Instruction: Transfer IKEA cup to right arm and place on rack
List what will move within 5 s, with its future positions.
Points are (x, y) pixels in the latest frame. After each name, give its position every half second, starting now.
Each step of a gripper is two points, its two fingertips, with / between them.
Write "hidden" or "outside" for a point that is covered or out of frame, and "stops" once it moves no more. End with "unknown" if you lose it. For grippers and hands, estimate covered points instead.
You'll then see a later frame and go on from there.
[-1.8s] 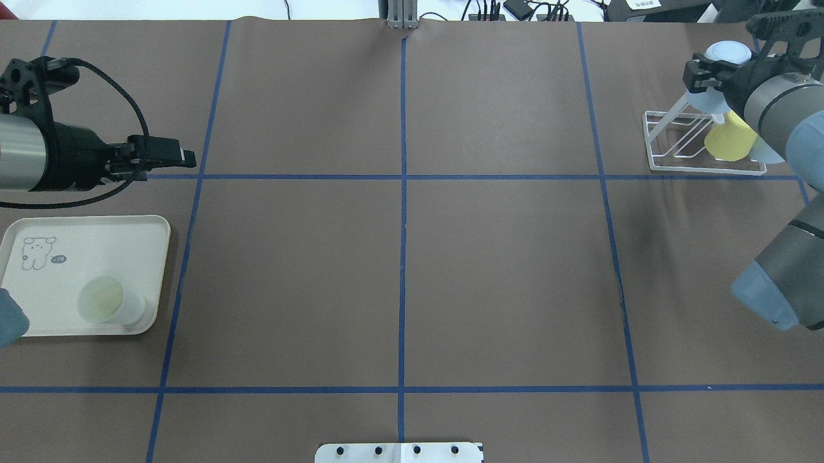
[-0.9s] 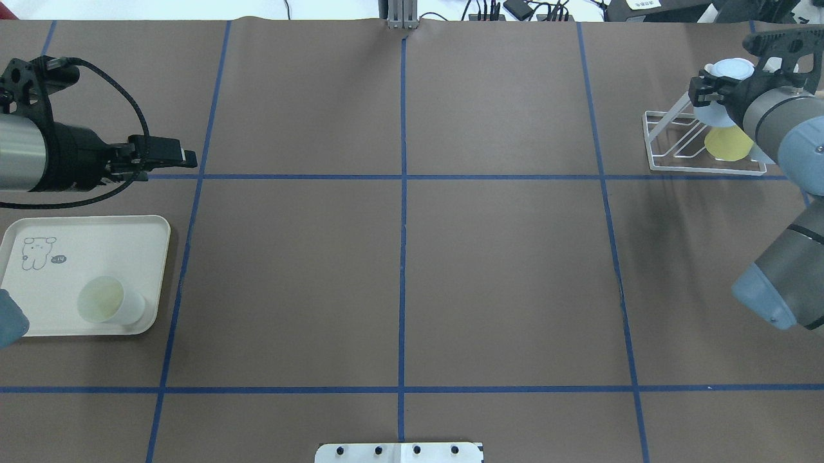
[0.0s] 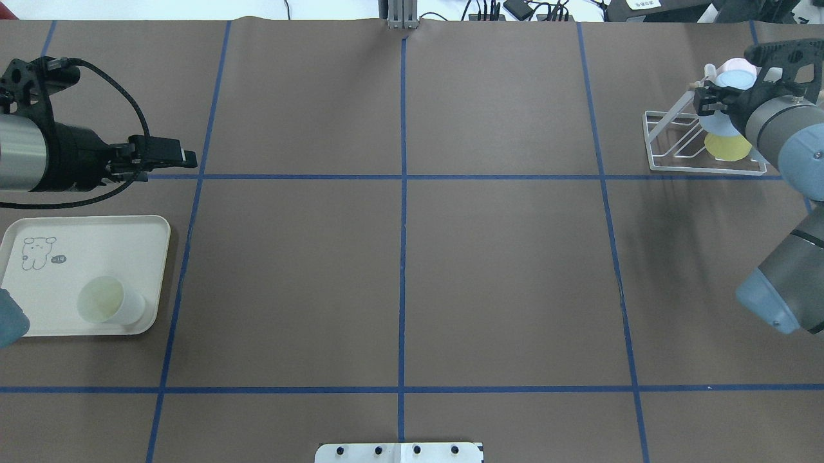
light blue cup: (726, 102) (722, 103) (717, 109) (716, 113) (715, 112) (714, 113) (711, 122) (701, 133) stops
robot's left gripper: (148, 174)/(193, 161) (148, 174)/(193, 161) (148, 174)/(193, 161) (148, 174)/(193, 161) (148, 175)/(193, 162) (149, 175)/(193, 162) (149, 175)/(194, 162) (149, 175)/(193, 162) (144, 178)/(189, 165) (123, 202)/(170, 195) (93, 243)/(140, 246)
robot's right gripper: (708, 87)/(750, 83) (703, 87)/(745, 83) (698, 94)/(739, 91) (696, 98)/(737, 94) (694, 98)/(735, 94) (693, 98)/(734, 94) (696, 103)/(737, 100) (691, 107)/(747, 102) (681, 108)/(737, 103) (663, 102)/(718, 97) (630, 98)/(678, 103)

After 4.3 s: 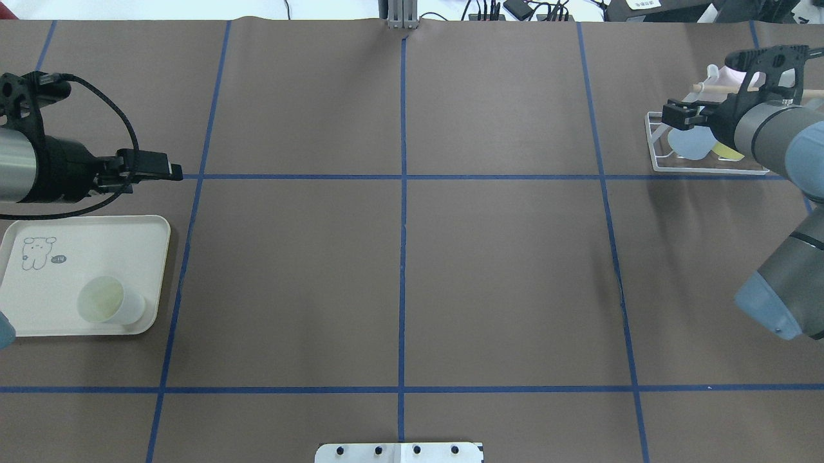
cream white cup: (111, 301) (111, 301) (111, 301) (111, 301) (111, 301) (111, 301) (111, 301) (111, 301) (110, 300) (107, 241) (104, 164)
robot's left gripper: (134, 187)/(179, 175) (108, 224)/(155, 224) (76, 255)/(122, 262) (56, 263)/(101, 273) (52, 268)/(96, 277) (57, 273)/(95, 281) (65, 284)/(102, 292) (84, 294)/(97, 297) (90, 297)/(93, 298) (60, 259)/(61, 259) (36, 171)/(37, 171)
robot's right gripper: (671, 106)/(726, 100) (649, 100)/(701, 99) (601, 94)/(646, 107) (544, 86)/(584, 111) (520, 90)/(560, 118) (518, 92)/(558, 119) (518, 93)/(558, 120) (518, 93)/(558, 120) (519, 93)/(559, 120) (516, 92)/(556, 120) (490, 98)/(529, 128)

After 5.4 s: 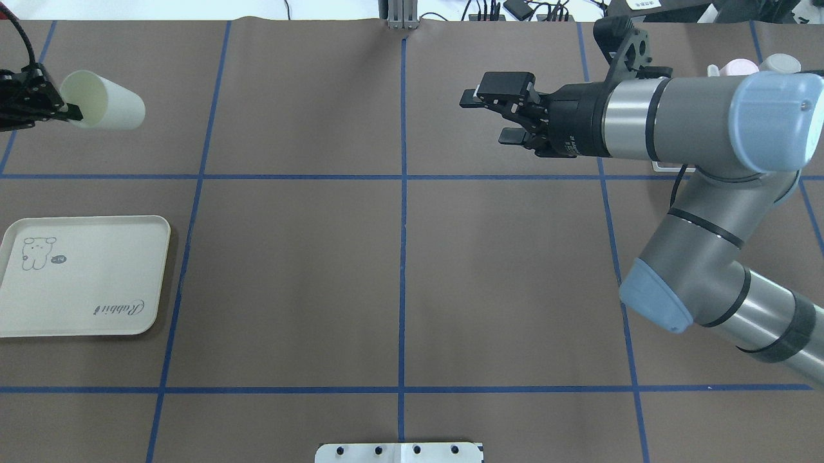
cream white cup: (102, 102) (145, 77) (188, 62) (234, 67) (288, 81) (337, 95) (352, 98) (369, 105) (379, 110) (383, 113) (388, 116)
robot's left gripper: (76, 117)/(77, 116) (135, 102)/(135, 100) (170, 83)/(170, 81) (223, 96)/(222, 94) (287, 124)/(286, 123) (337, 129)/(336, 127) (351, 132)/(350, 131) (365, 135)/(364, 134) (383, 146)/(382, 144) (387, 150)/(386, 148) (389, 150)/(388, 149)
robot's right gripper: (464, 101)/(500, 134) (427, 92)/(462, 131) (395, 85)/(423, 131) (387, 76)/(406, 129) (393, 71)/(405, 123) stops

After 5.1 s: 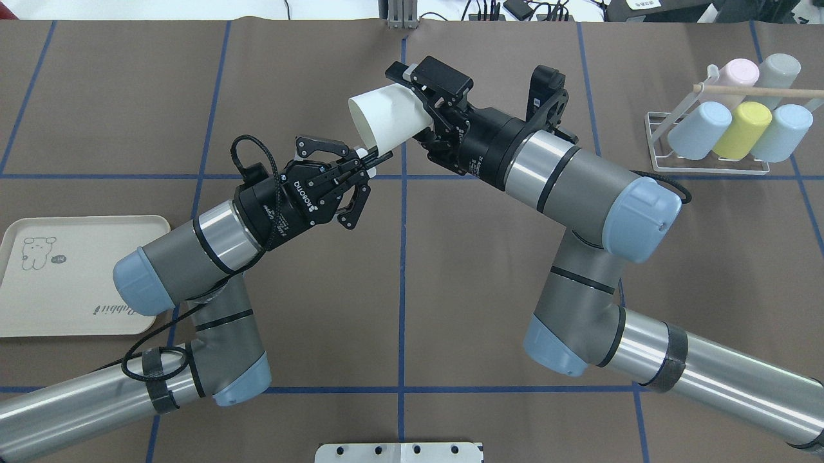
cream white cup: (389, 117) (389, 117) (390, 117) (395, 109) (437, 66) (513, 47) (623, 34) (718, 27) (722, 40) (721, 55) (712, 67)
robot's left gripper: (389, 149)/(388, 147) (390, 148)/(390, 146) (393, 154)/(388, 145) (394, 180)/(366, 124) (389, 179)/(363, 124) (389, 172)/(382, 122) (388, 166)/(405, 119) (355, 175)/(388, 136) (332, 183)/(369, 148) stops
robot's right gripper: (391, 71)/(403, 121) (390, 74)/(401, 121) (389, 76)/(398, 112) (394, 67)/(402, 104) (434, 28)/(442, 65) (504, 14)/(524, 40) outside/(659, 7) outside (719, 13)/(759, 14) (706, 42)/(745, 42) (695, 53)/(734, 54)

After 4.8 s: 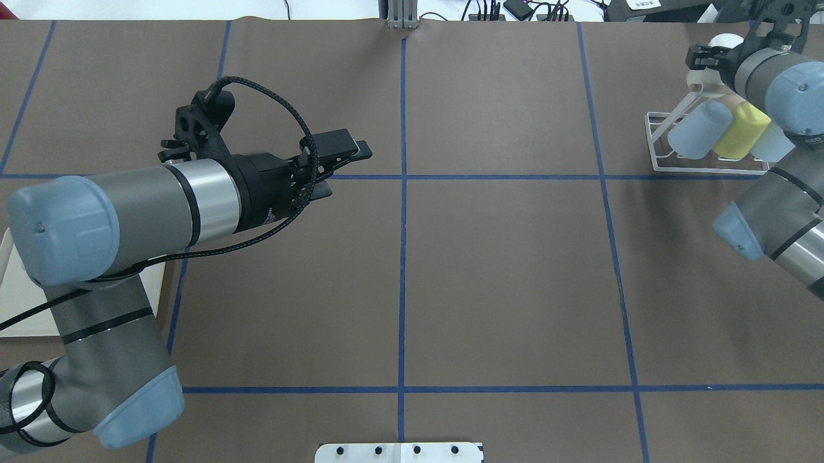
cream white cup: (715, 64) (709, 68) (709, 67) (706, 72) (702, 80) (698, 86) stops
robot's left gripper: (329, 185)/(365, 151) (330, 186)/(366, 152) (330, 186)/(366, 150) (330, 186)/(366, 150) (331, 185)/(367, 149) (329, 184)/(365, 148) (293, 168)/(336, 137) (215, 151)/(262, 136) (73, 119)/(121, 123) outside/(1, 120) outside
robot's right gripper: (699, 51)/(737, 51) (692, 54)/(730, 54) (692, 52)/(730, 52) (694, 56)/(732, 56) (689, 61)/(738, 60) (690, 55)/(742, 53) (757, 34)/(813, 27) (822, 72)/outside outside outside outside

